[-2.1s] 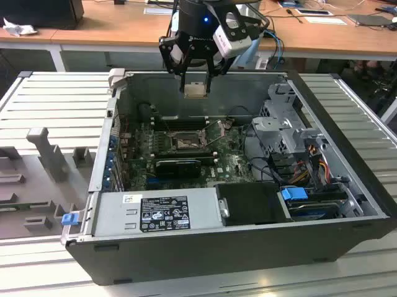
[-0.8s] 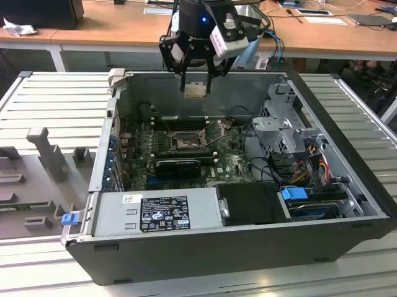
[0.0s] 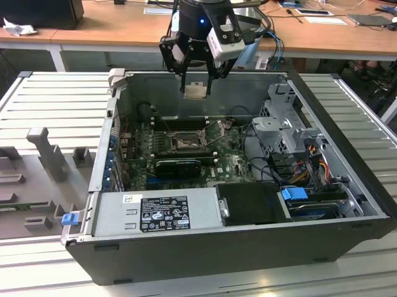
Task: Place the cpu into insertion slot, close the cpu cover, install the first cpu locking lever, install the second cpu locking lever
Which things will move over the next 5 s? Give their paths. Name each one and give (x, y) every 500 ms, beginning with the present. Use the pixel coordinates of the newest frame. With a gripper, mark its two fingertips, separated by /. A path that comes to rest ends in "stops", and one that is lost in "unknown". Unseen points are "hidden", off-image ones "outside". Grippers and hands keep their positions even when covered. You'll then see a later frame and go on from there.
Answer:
gripper: (206, 93)/(185, 91) (207, 94)/(186, 91) (208, 95)/(187, 91) (208, 96)/(188, 91) (208, 96)/(189, 90) (209, 98)/(190, 90) (209, 99)/(192, 90) (209, 100)/(193, 91) (208, 102)/(195, 91) stops

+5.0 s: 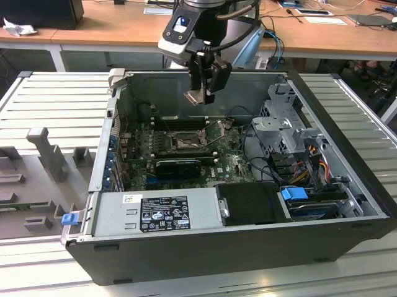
silver cpu chip: (197, 97) (198, 97) (198, 98) (198, 100) (198, 104) (198, 107) (198, 110) (197, 114) (197, 117) (196, 121) (196, 123)
gripper: (208, 104)/(198, 92) (207, 105)/(199, 92) (206, 105)/(200, 93) (205, 109)/(201, 96) (205, 113)/(200, 100) (205, 115)/(200, 102) (204, 119)/(200, 107) (204, 122)/(200, 109) (203, 126)/(199, 113) (203, 129)/(198, 116) (202, 132)/(198, 119)

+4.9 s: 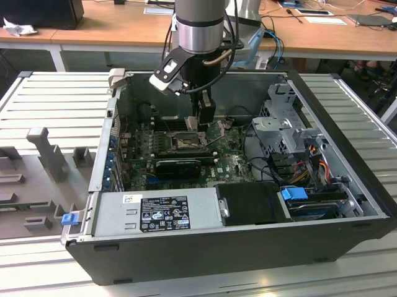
silver cpu chip: (196, 123) (196, 125) (195, 126) (195, 128) (195, 129) (194, 130) (192, 131) (191, 132) (189, 133) (189, 135) (188, 137)
gripper: (202, 131)/(198, 118) (202, 133)/(198, 120) (202, 134)/(198, 121) (202, 135)/(198, 122) (201, 138)/(198, 125) (199, 140)/(196, 127) (196, 140)/(194, 127) (194, 141)/(193, 128) (192, 141)/(191, 129) (192, 143)/(191, 130) (191, 145)/(190, 133)

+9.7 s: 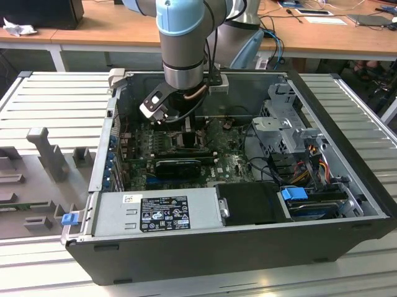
gripper: (189, 149)/(188, 136) (189, 149)/(188, 136) (189, 149)/(188, 135) (190, 149)/(189, 134) (190, 149)/(189, 134) (191, 148)/(189, 133) (191, 144)/(190, 134) (191, 139)/(190, 138) (191, 136)/(191, 136) (191, 134)/(191, 134) (191, 132)/(191, 132)

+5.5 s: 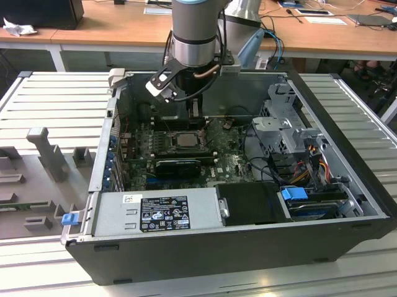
gripper: (193, 129)/(193, 129) (194, 127)/(194, 127) (196, 126)/(196, 126) (200, 123)/(199, 123) (206, 122)/(206, 122) (213, 122)/(213, 122) (214, 122)/(214, 122) (219, 122)/(219, 122) (224, 122)/(224, 122) (228, 125)/(228, 124) (227, 127)/(227, 127)

